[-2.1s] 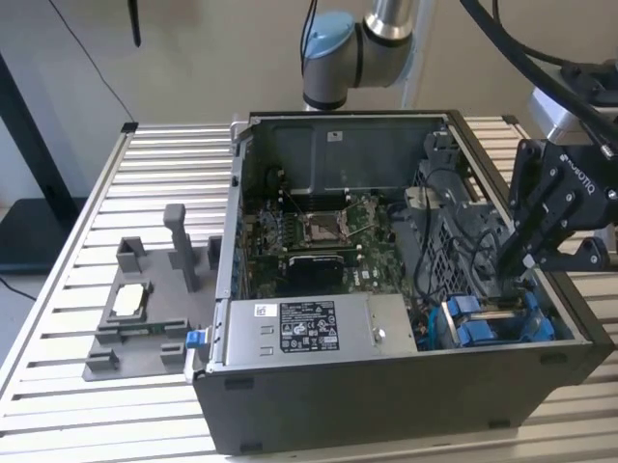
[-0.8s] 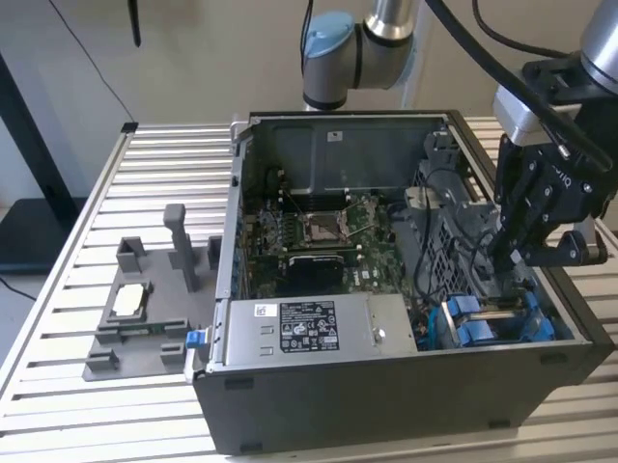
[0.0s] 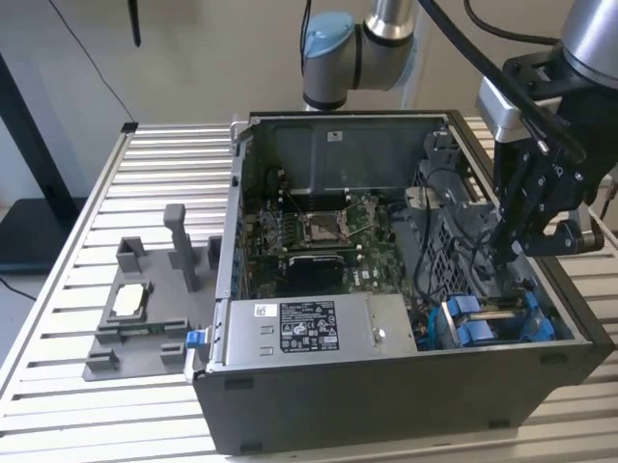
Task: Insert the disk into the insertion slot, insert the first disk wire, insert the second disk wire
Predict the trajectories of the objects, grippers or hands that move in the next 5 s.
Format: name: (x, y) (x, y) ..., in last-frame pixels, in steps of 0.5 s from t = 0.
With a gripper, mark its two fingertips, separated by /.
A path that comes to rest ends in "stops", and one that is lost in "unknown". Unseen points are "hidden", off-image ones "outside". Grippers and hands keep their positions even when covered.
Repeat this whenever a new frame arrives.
black two-finger gripper: (490, 256)/(495, 264) (485, 256)/(491, 265) (482, 258)/(487, 266) (481, 260)/(487, 269) (480, 263)/(486, 272) (479, 267)/(485, 275) (478, 270)/(484, 279) (485, 274)/(490, 282) (488, 277)/(494, 285) (486, 279)/(492, 288) (484, 281)/(490, 290)

